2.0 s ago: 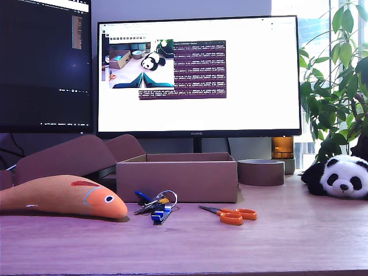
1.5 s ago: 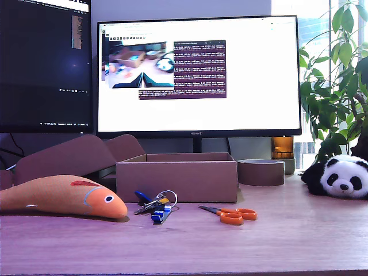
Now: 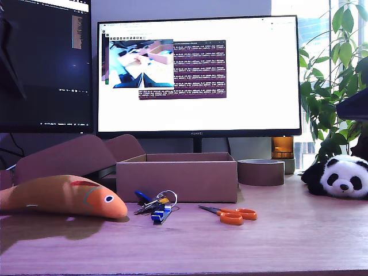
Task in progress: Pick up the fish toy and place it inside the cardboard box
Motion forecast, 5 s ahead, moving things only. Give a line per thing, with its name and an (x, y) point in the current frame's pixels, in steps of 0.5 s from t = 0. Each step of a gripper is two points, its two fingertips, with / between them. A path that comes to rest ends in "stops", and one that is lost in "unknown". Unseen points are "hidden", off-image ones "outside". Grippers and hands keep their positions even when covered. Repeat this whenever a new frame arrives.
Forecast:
orange plush fish toy: (59, 197) (59, 197) (59, 197) (59, 197) (59, 197) (58, 197) (56, 191) (60, 165) (86, 118) (128, 83) (159, 85)
left gripper: (23, 102)/(26, 98) (36, 125)/(51, 112) (41, 162)/(63, 138) (48, 193)/(71, 167) (49, 207)/(71, 183) (52, 201)/(64, 185) (54, 193)/(61, 180) (57, 167)/(64, 153) (87, 119)/(90, 106) (129, 85)/(128, 70) (158, 88)/(155, 74)
right gripper: (338, 115)/(336, 108) (339, 117)/(337, 110) (340, 121)/(338, 114) (340, 123)/(338, 116) (341, 123)/(338, 116) (341, 124)/(339, 116) (341, 124)/(339, 116) (341, 124)/(339, 116) (341, 124)/(339, 116) (342, 125)/(339, 118) (343, 128)/(340, 120)

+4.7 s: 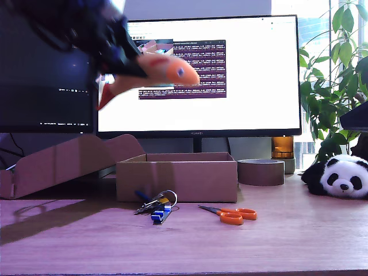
orange plush fish toy: (148, 73) (167, 93) (179, 98) (181, 107) (181, 124) (184, 128) (190, 150) (194, 168) stops
left gripper: (147, 76)/(144, 61) (165, 96)/(163, 82) (179, 101)/(176, 87) (180, 109)/(178, 95) (180, 127)/(178, 112) (179, 130)/(181, 110) (174, 129)/(175, 114) (168, 122)/(169, 112) (159, 92)/(161, 86) (151, 62)/(153, 59) (120, 67)/(122, 63)
right gripper: (342, 126)/(339, 118) (343, 129)/(341, 121) (343, 129)/(341, 122) (343, 129)/(341, 122) (343, 129)/(341, 122) (343, 129)/(341, 122) (343, 129)/(341, 122) (343, 125)/(340, 117) (340, 102)/(338, 95) (336, 79)/(335, 72) outside

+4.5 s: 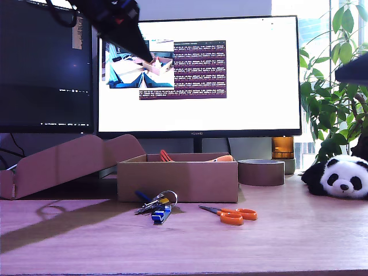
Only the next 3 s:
left gripper: (151, 62)/(153, 59) (120, 67)/(122, 63) (88, 72)/(91, 68) (42, 88)/(45, 85) outside outside outside

